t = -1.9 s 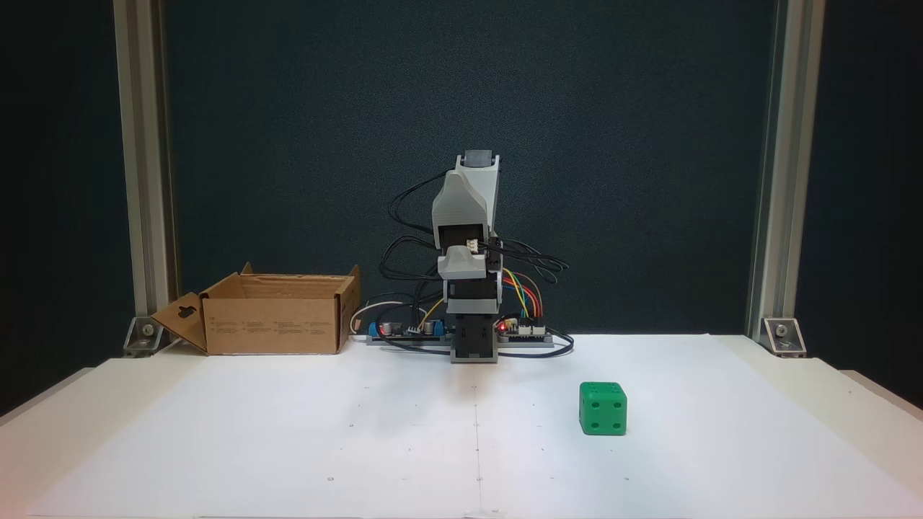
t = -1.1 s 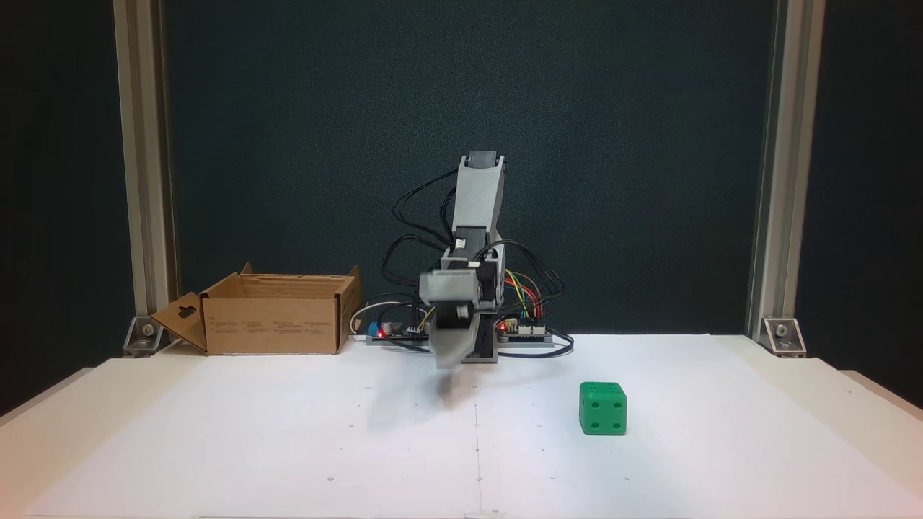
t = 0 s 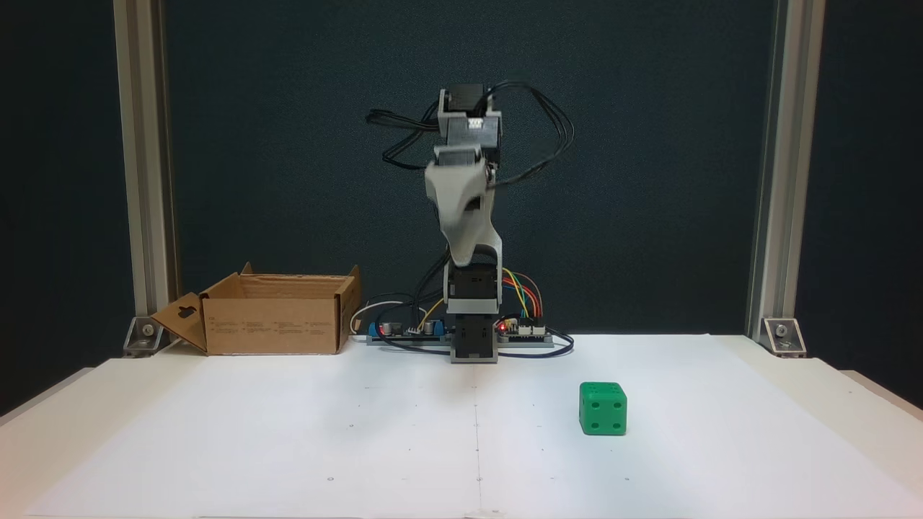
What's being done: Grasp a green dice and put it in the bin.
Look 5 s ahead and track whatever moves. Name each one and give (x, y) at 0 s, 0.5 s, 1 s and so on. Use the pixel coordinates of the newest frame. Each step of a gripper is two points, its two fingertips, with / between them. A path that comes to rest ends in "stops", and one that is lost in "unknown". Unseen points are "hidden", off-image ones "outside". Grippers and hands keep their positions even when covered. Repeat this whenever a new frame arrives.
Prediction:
gray robot gripper: (448, 226)/(461, 264) (475, 275)/(476, 274) (529, 284)/(523, 283) (584, 306)/(572, 305) (603, 331)/(589, 327) (597, 355)/(584, 345) (598, 357)/(585, 347) (599, 375)/(590, 362) (609, 413)/(595, 396) (610, 430)/(597, 410) (604, 439)/(595, 415)

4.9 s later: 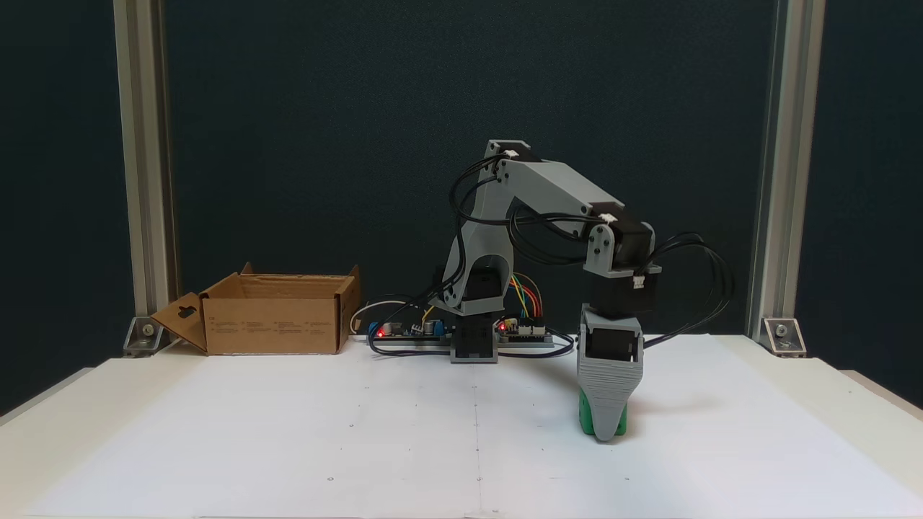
green dice: (603, 408) (601, 408) (600, 405) (477, 336) (354, 266) (258, 218) (275, 255) (293, 288) hidden hidden hidden
gray robot gripper: (604, 440)/(594, 415) (604, 437)/(596, 415) (601, 434)/(594, 412) (467, 356)/(480, 347) (333, 278)/(366, 283) (230, 224)/(277, 237) (255, 263)/(296, 268) (266, 296)/(311, 297) (236, 268)/(292, 284) (224, 190)/(280, 226) (275, 164)/(336, 218)

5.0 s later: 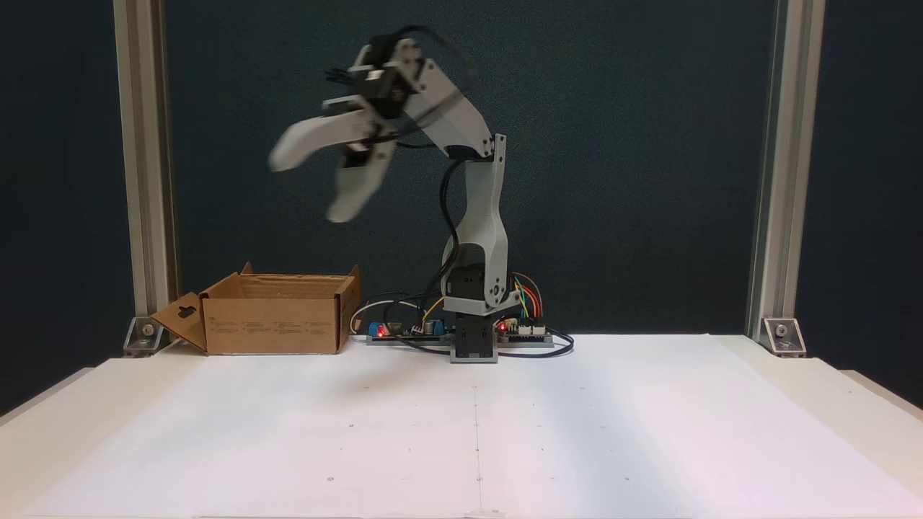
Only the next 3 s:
gray robot gripper: (275, 164)/(336, 218) (385, 226)/(416, 274) (464, 275)/(473, 323) (452, 279)/(463, 342) (451, 309)/(460, 375) (460, 297)/(466, 368) (469, 277)/(472, 354)

